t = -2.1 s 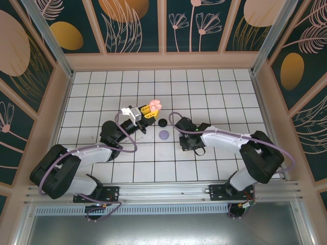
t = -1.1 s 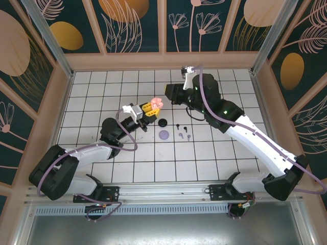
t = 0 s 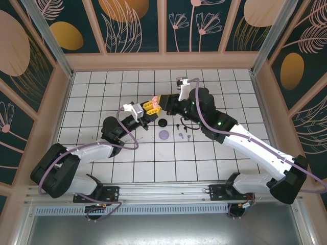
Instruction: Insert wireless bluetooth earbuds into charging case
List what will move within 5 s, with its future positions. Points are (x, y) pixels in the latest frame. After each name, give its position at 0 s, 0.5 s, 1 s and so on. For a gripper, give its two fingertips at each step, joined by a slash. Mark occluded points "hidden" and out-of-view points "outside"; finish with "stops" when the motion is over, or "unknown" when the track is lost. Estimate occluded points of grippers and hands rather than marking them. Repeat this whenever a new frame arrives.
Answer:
pink charging case: (157, 102) (158, 102) (158, 102) (159, 102) (160, 102) (161, 104) (163, 107) (156, 106) (145, 105) (147, 112) (147, 113)
robot's left gripper: (159, 104)/(160, 107) (159, 103)/(161, 106) (159, 103)/(161, 106) (160, 104)/(162, 107) (161, 104)/(163, 107) (162, 107)/(164, 110) (165, 111)/(167, 114) (160, 104)/(162, 106) (143, 108)/(145, 107) (148, 115)/(149, 114) (145, 114)/(149, 112)
robot's right gripper: (159, 96)/(161, 95) (159, 98)/(161, 97) (158, 98)/(161, 97) (157, 99)/(164, 97) (160, 94)/(171, 92) (162, 83)/(164, 82) (164, 99)/(164, 99) (189, 107)/(191, 107) (186, 122)/(192, 123) (185, 120)/(191, 121) (184, 119)/(193, 121)

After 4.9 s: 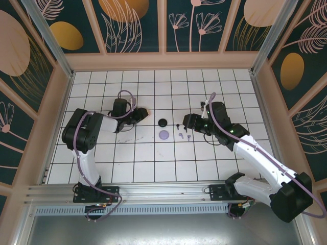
purple charging case: (164, 135) (164, 135) (164, 135) (164, 135) hidden hidden hidden hidden hidden hidden (162, 106)
robot's left gripper: (146, 115)/(149, 113) (133, 111)/(139, 107) (124, 95)/(130, 92) (123, 109)/(128, 105) (122, 108)/(127, 105) (122, 108)/(127, 104) (118, 108)/(128, 102) (115, 109)/(124, 102) (114, 106)/(122, 99) (135, 110)/(143, 106) (151, 116)/(156, 115)
robot's right gripper: (184, 120)/(192, 121) (180, 122)/(190, 123) (170, 132)/(180, 131) (164, 134)/(174, 130) (160, 137)/(170, 132) (160, 137)/(169, 132) (161, 137)/(168, 132) (158, 138)/(164, 134) (156, 130)/(164, 127) (162, 109)/(169, 112) (161, 102)/(166, 108)

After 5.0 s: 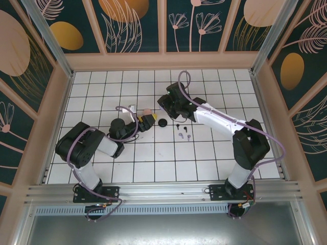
purple charging case: (162, 106) (161, 106) (160, 107) (159, 107) (159, 107) (159, 107) (164, 105) (168, 108) (171, 111) stops
robot's left gripper: (151, 116)/(157, 115) (155, 113)/(159, 112) (157, 110)/(160, 110) (158, 108)/(160, 108) (159, 108)/(160, 108) (159, 108)/(160, 108) (164, 106)/(165, 106) (169, 109)/(170, 109) stops
robot's right gripper: (161, 102)/(166, 108) (156, 102)/(162, 108) (155, 103)/(160, 109) (155, 104)/(160, 109) (155, 103)/(162, 110) (164, 93)/(171, 102) (182, 97)/(191, 104) (182, 103)/(191, 104) (176, 109)/(184, 108) (173, 110)/(180, 109) (180, 108)/(188, 108)

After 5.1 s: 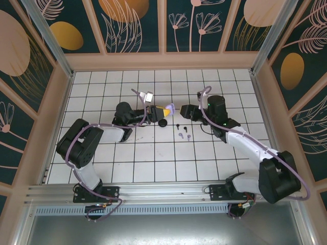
purple charging case: (170, 110) (170, 110) (170, 110) (170, 110) (170, 109) (170, 108) (171, 107) (174, 101) (177, 98) (174, 104) (170, 107)
robot's left gripper: (170, 110)/(170, 111) (170, 111)/(170, 112) (170, 111)/(170, 112) (170, 111)/(170, 111) (171, 110)/(171, 111) (171, 110)/(171, 111) (170, 109)/(171, 110) (164, 101)/(169, 104) (164, 90)/(169, 98) (165, 103)/(168, 109) (166, 105)/(168, 110)
robot's right gripper: (181, 108)/(188, 108) (176, 111)/(182, 110) (173, 109)/(178, 108) (173, 109)/(177, 108) (174, 110)/(177, 110) (173, 109)/(176, 108) (174, 108)/(174, 108) (180, 100)/(180, 100) (186, 96)/(186, 96) (180, 100)/(180, 100) (175, 104)/(175, 104)

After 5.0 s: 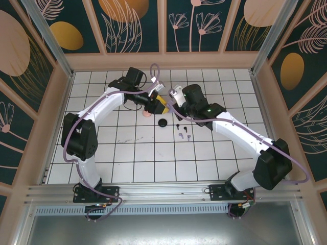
purple charging case: (170, 107) (168, 106) (167, 106) (167, 105) (167, 106) (162, 97) (153, 92) (142, 89) (137, 90) (138, 92) (140, 93)
robot's left gripper: (166, 105)/(168, 110) (167, 106)/(168, 111) (167, 107)/(169, 111) (167, 108)/(168, 110) (167, 108)/(168, 110) (163, 101)/(164, 102) (154, 86)/(155, 89) (141, 86)/(144, 89) (141, 92)/(143, 95) (142, 94)/(144, 97) (143, 95)/(144, 97)
robot's right gripper: (175, 104)/(175, 104) (173, 103)/(173, 103) (172, 104)/(172, 104) (171, 102)/(171, 102) (170, 103)/(174, 100) (182, 110)/(190, 105) (182, 122)/(190, 120) (180, 128)/(188, 127) (177, 132)/(184, 130) (178, 134)/(184, 132) (177, 135)/(183, 133)

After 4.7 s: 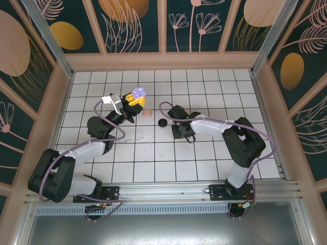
purple charging case: (139, 93) (140, 93) (142, 94) (142, 94) (143, 95) (148, 98) (153, 100) stops
purple earbud: hidden hidden hidden hidden hidden (170, 94) (162, 95) (154, 99) stops
robot's left gripper: (142, 94)/(144, 97) (143, 95)/(145, 98) (144, 96)/(146, 99) (145, 96)/(147, 99) (146, 96)/(147, 99) (150, 99)/(152, 102) (156, 102)/(158, 105) stops
robot's right gripper: (177, 134)/(183, 132) (177, 135)/(183, 133) (177, 135)/(182, 133) (178, 134)/(181, 134) (177, 125)/(179, 125) (174, 96)/(176, 95) (161, 90)/(163, 89) (154, 96)/(156, 95) stops

